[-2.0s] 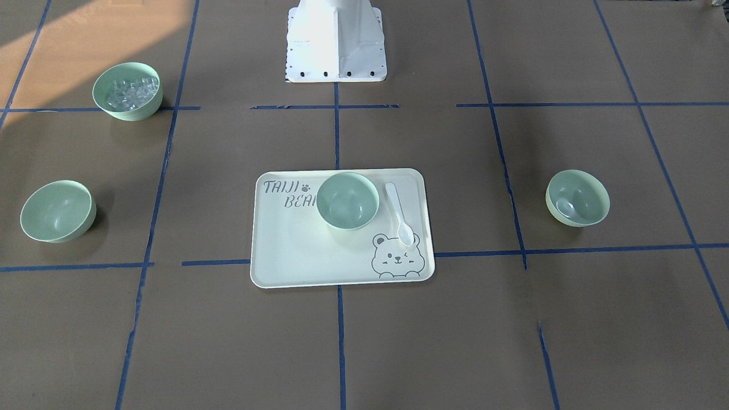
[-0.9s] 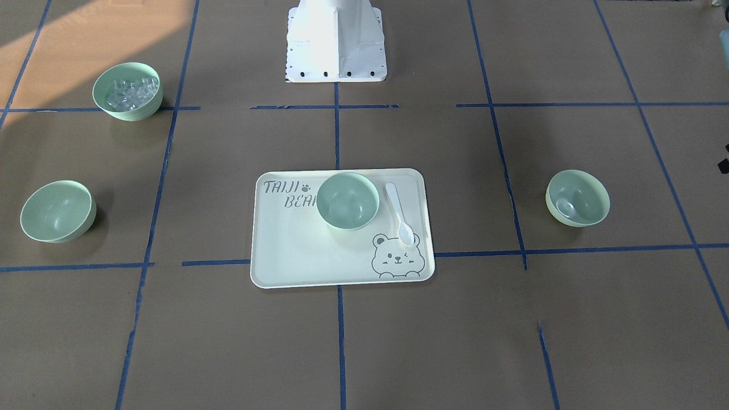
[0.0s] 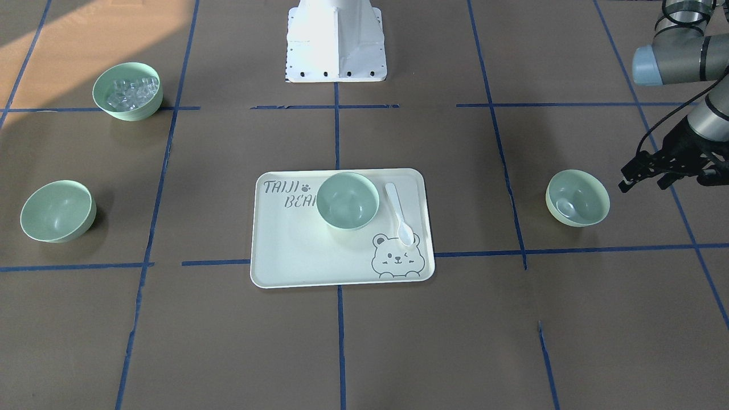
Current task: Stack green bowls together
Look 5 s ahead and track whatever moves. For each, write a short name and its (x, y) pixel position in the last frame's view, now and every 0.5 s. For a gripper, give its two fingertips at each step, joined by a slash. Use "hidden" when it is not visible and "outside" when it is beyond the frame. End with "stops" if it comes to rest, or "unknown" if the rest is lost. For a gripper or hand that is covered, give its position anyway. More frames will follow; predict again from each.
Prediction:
green bowl: (578, 198) (578, 198) (574, 194) (571, 189) (567, 183) (554, 184) (542, 185) (533, 187) (524, 189) (454, 182) (404, 180)
robot's left gripper: (659, 187)/(622, 189) (625, 192)/(593, 195) (617, 195)/(590, 197) (599, 198)/(594, 198) (588, 187)/(587, 187) (576, 179)/(574, 179) (568, 181)/(566, 182) (560, 182)/(559, 183) (549, 182)/(548, 183) (480, 176)/(478, 177) (408, 169)/(406, 170)
robot's right gripper: outside outside outside outside outside outside (17, 210)/outside (43, 210)/(3, 214) (45, 213)/(29, 215) (47, 212)/(45, 212) (44, 213)/(42, 214)

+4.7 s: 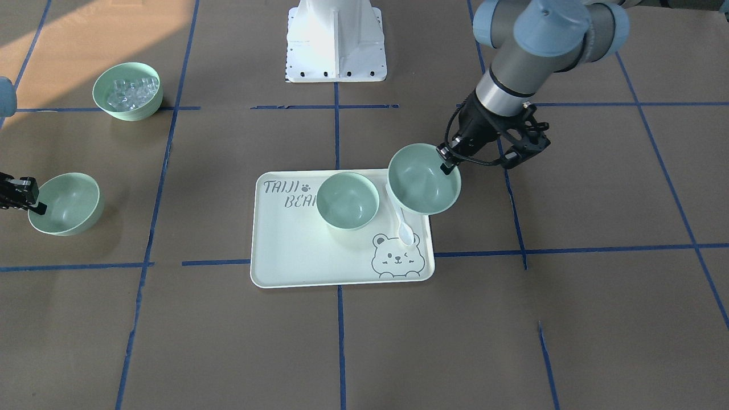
green bowl: (424, 179) (393, 181) (362, 183) (346, 186) (347, 189) (347, 193) stops
green bowl: (66, 204) (67, 207) (68, 209) (68, 211) (68, 211) (69, 211) (69, 211) (113, 211) (170, 212) (235, 206) (310, 192)
robot's left gripper: (448, 171)/(446, 172) (396, 171)/(394, 172) (378, 173)/(376, 174) (370, 176)/(369, 176) (372, 178)/(370, 179) (373, 182)/(372, 183) (376, 183)/(367, 187) (395, 178)/(362, 192) (441, 180)/(403, 192) (498, 192)/(457, 201) (567, 200)/(524, 205)
robot's right gripper: (46, 212)/(44, 212) (45, 214)/(43, 215) (49, 217)/(47, 218) (51, 217)/(49, 217) (51, 217)/(49, 217) (51, 217)/(49, 217) (51, 217)/(50, 217) (60, 223)/(59, 223) (129, 226)/(127, 226) (211, 218)/(210, 218) (285, 200)/(283, 200)

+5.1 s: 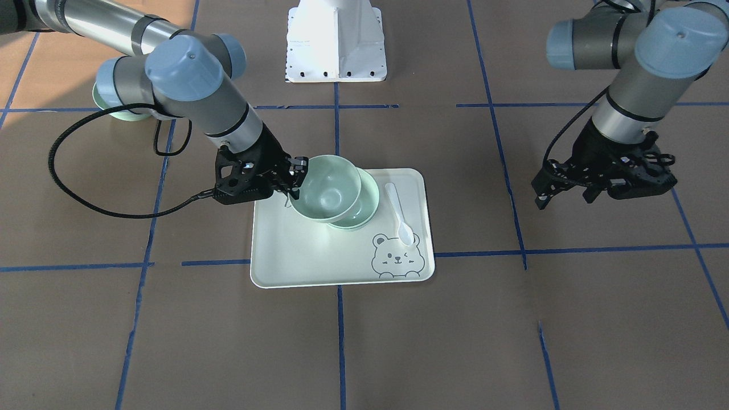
green bowl: (326, 189) (344, 182) (346, 189) stops
robot's left gripper: (584, 200)/(540, 205) (670, 205)/(622, 205) (718, 210)/(667, 209) outside/(682, 209) outside/(707, 200) outside/(728, 182) outside outside stops
robot's right gripper: (296, 196)/(294, 197) (317, 187)/(315, 187) (318, 190)/(315, 190) (330, 190)/(300, 193) (273, 195)/(227, 199) (146, 193)/(97, 203) (9, 186)/outside outside outside outside outside

